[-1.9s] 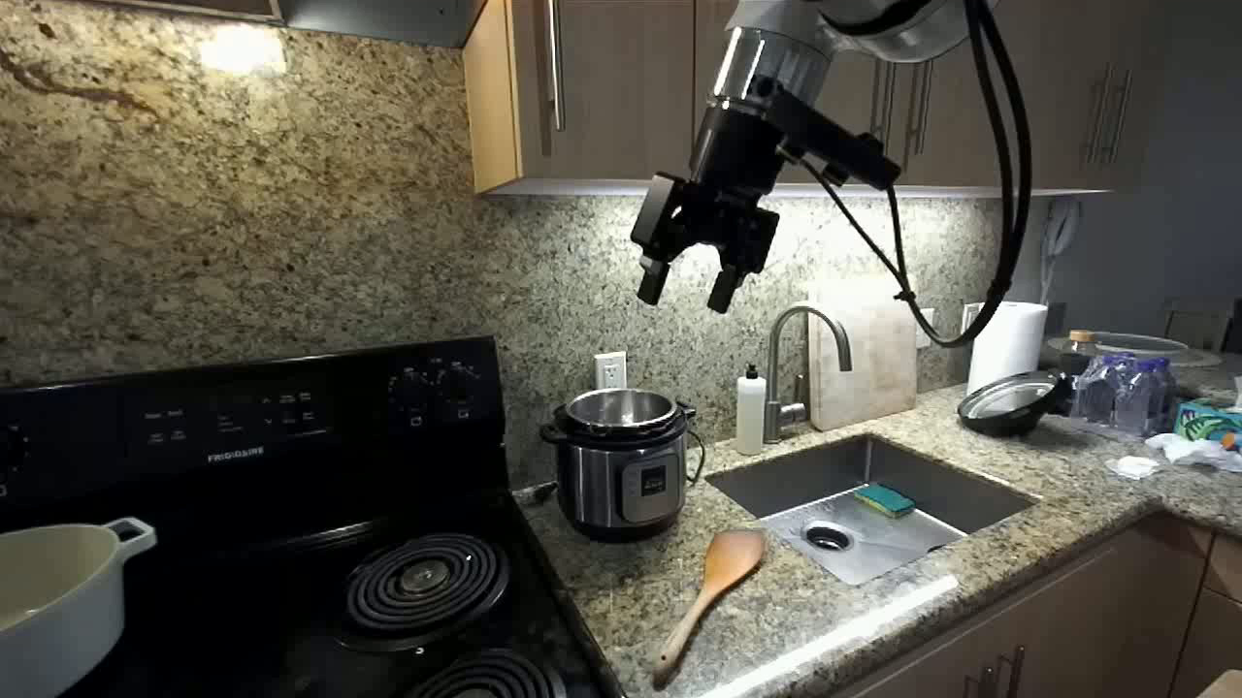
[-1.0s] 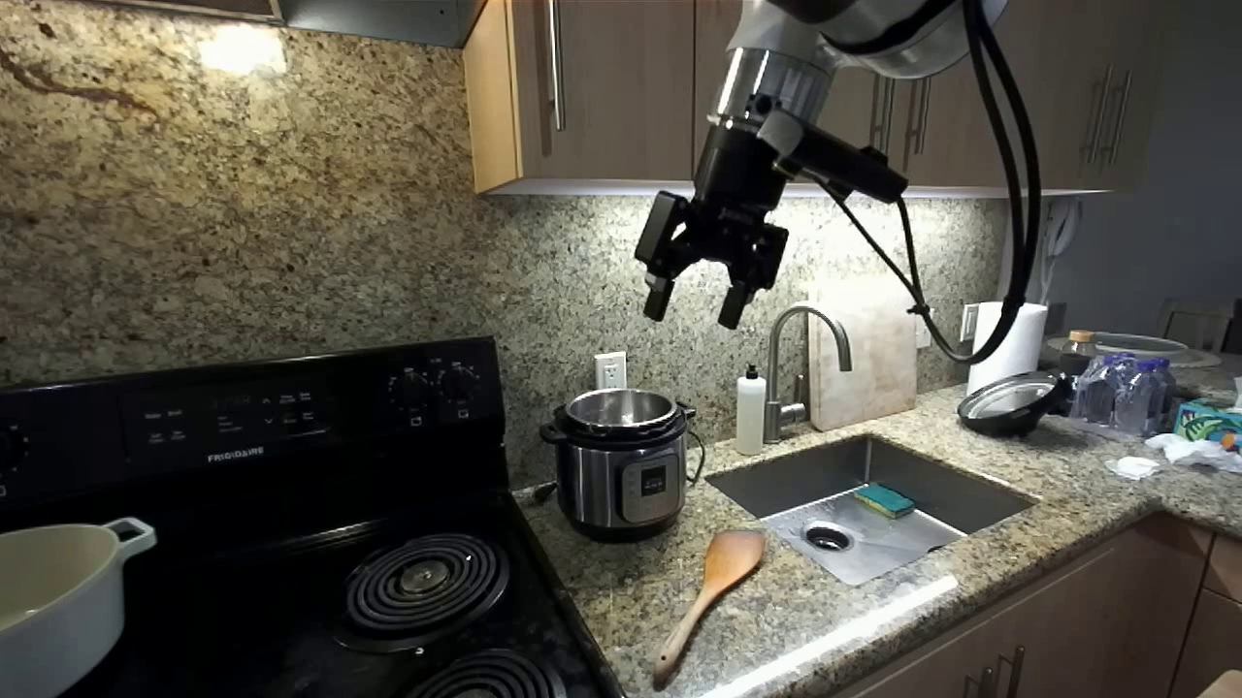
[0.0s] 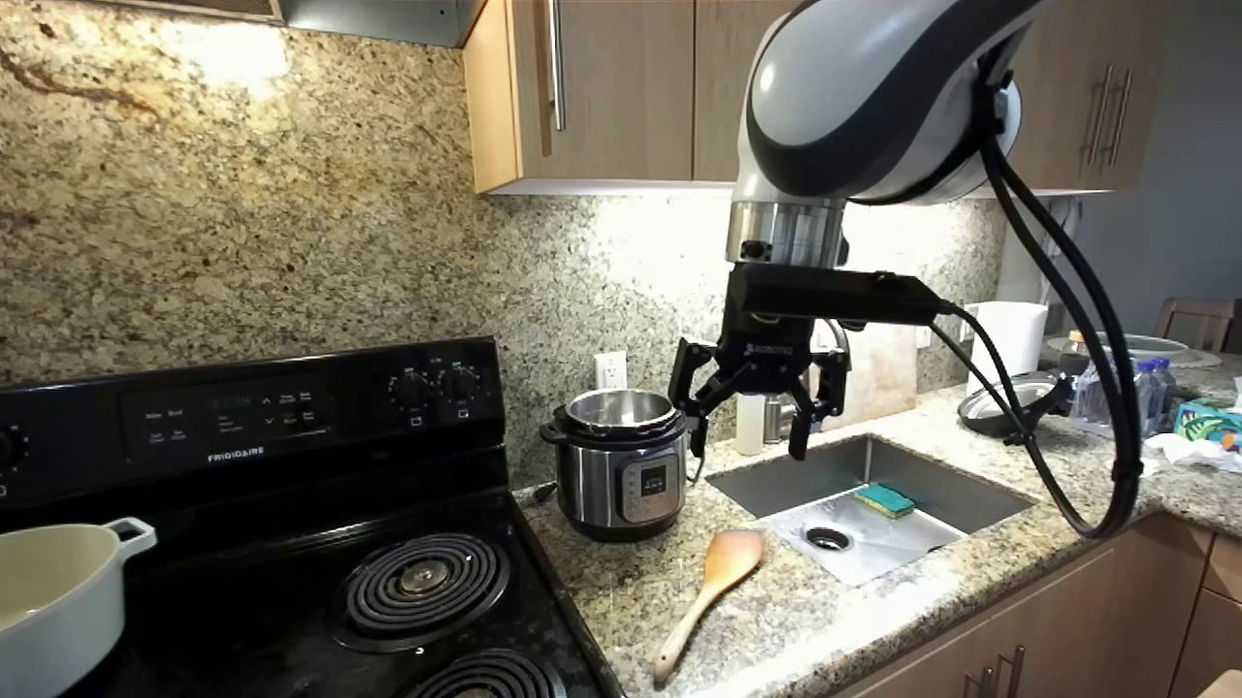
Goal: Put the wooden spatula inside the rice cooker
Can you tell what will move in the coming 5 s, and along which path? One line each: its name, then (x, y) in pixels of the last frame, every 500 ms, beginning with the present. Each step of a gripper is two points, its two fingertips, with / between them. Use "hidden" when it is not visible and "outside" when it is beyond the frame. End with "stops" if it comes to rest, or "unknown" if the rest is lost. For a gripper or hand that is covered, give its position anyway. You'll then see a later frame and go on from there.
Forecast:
gripper: (793, 457)/(702, 454) (772, 501)/(688, 494) (763, 502)/(681, 491) (781, 525)/(699, 511) (788, 576)/(706, 559) (790, 591)/(707, 577) (799, 639)/(716, 631) (765, 644)/(688, 637) (723, 648)/(653, 643) (718, 662)/(655, 659) (708, 664)/(678, 664)

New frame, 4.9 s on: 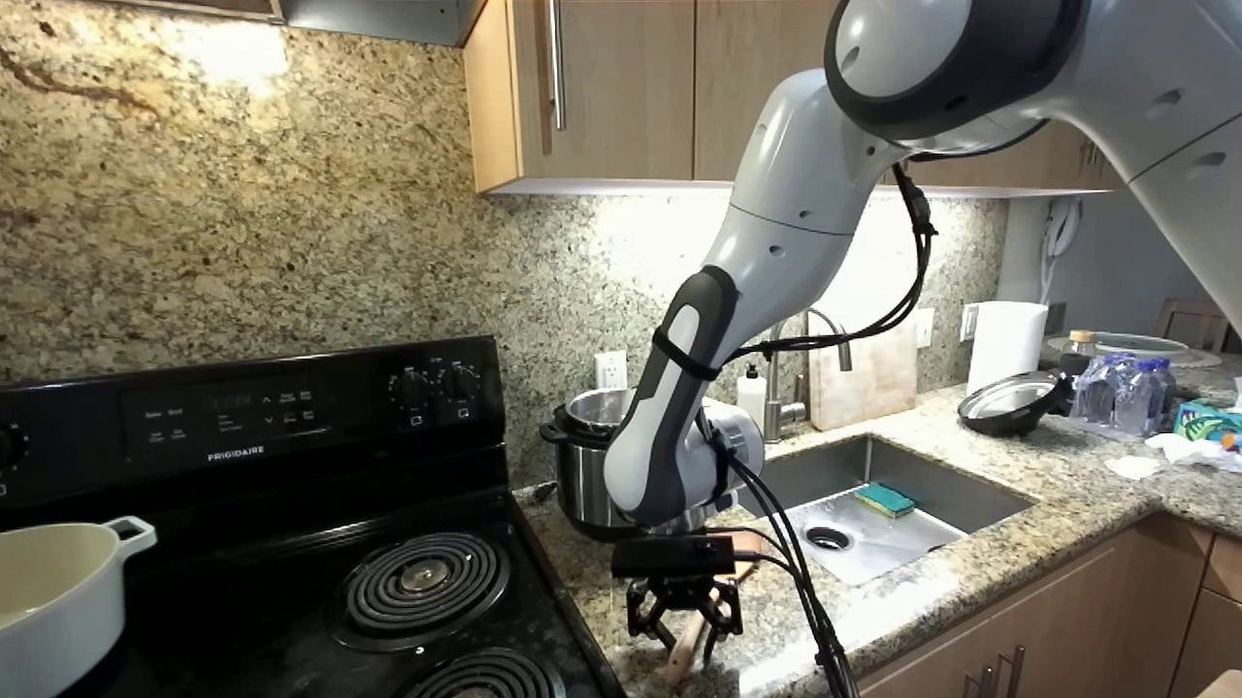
wooden spatula: (712, 593) (706, 593) (701, 592) (697, 604) (704, 613) (704, 613) (697, 614) (689, 614) (683, 611) (678, 607) (681, 597)
gripper: (710, 664)/(676, 664) (692, 665)/(691, 665) (697, 653)/(694, 654) (726, 659)/(703, 665) (750, 673)/(694, 690) (746, 670)/(693, 685) (737, 663)/(674, 678) (711, 670)/(681, 676) (705, 672)/(686, 676) (708, 670)/(688, 673) (718, 641)/(698, 643)

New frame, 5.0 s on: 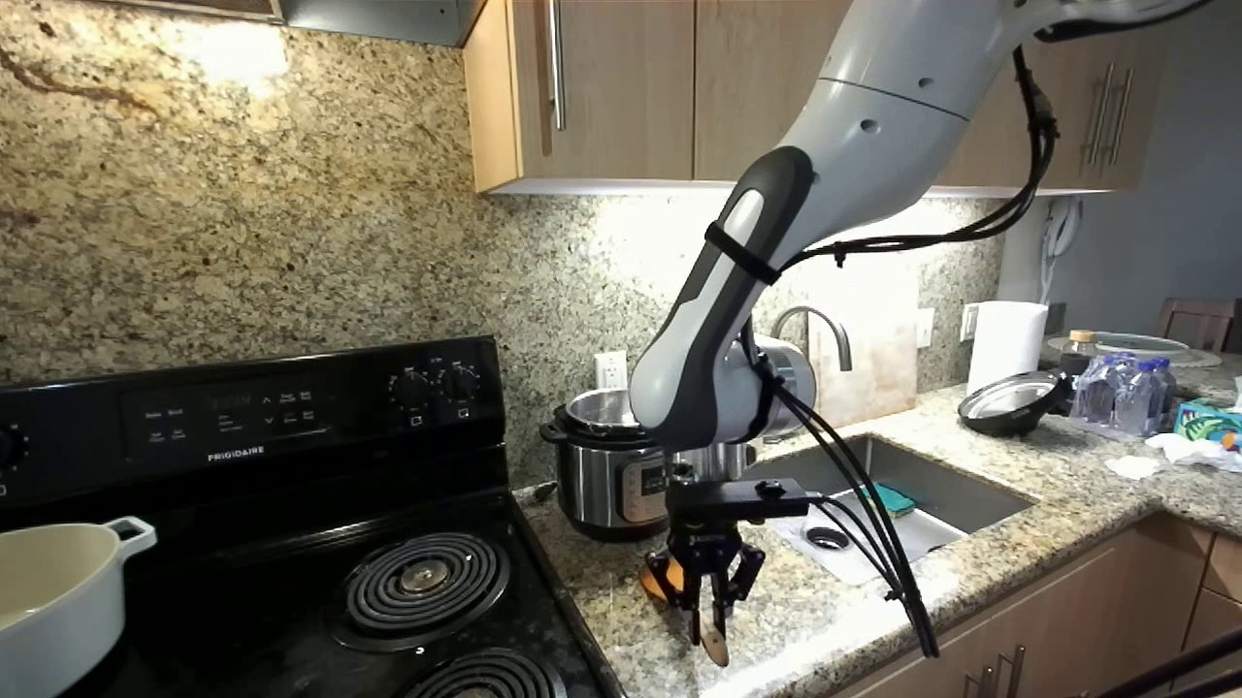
wooden spatula: (681, 597) (671, 577) (664, 539) (660, 518) (658, 489) (658, 456) (658, 423) (663, 403) (659, 402) (654, 405) (649, 409)
gripper: (718, 641)/(698, 643) (709, 594)/(689, 595) (700, 545)/(681, 546) (697, 507)/(678, 507) (702, 471)/(684, 472) (709, 437)/(691, 439) (711, 401)/(694, 404) (714, 379)/(699, 384) (717, 363)/(701, 367) (712, 384)/(696, 388) (686, 404)/(670, 408)

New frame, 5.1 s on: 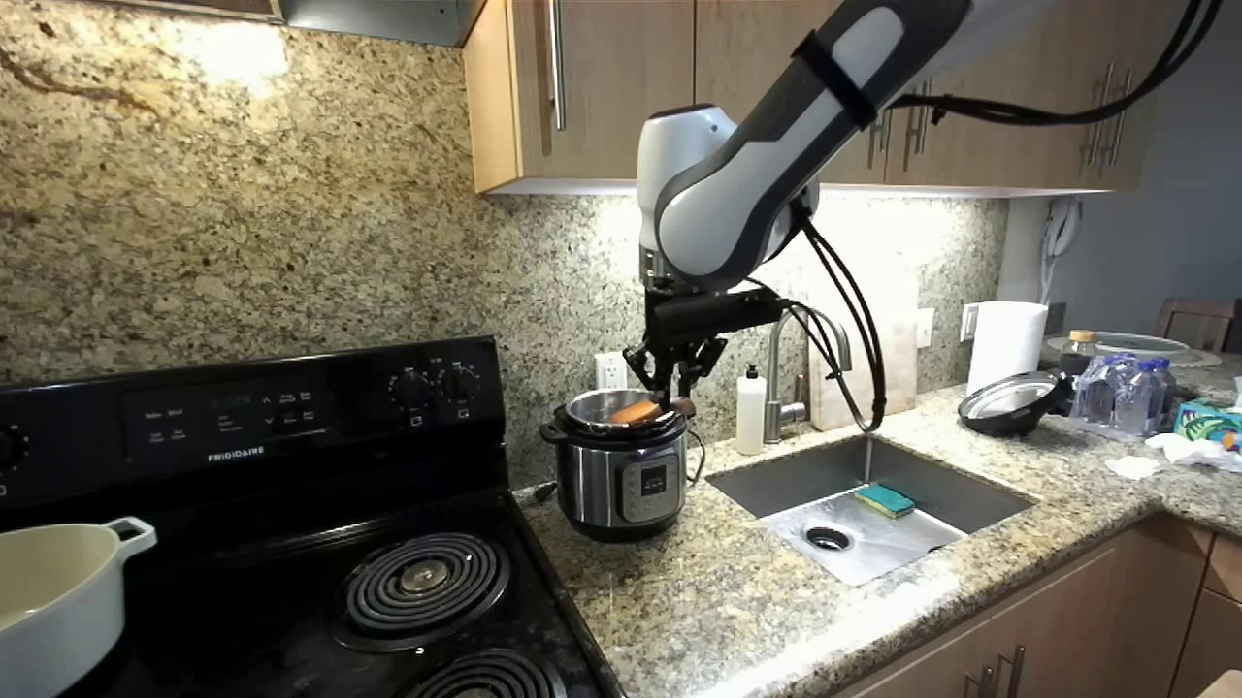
gripper: (683, 405)/(667, 409) (679, 405)/(664, 409) (676, 411)/(661, 415) (676, 409)/(661, 412) (675, 405)/(659, 408) (684, 392)/(643, 401) (690, 386)/(635, 398) (690, 385)/(635, 398) (718, 397)/(661, 409) (763, 440)/(713, 458) (802, 465)/(752, 487)

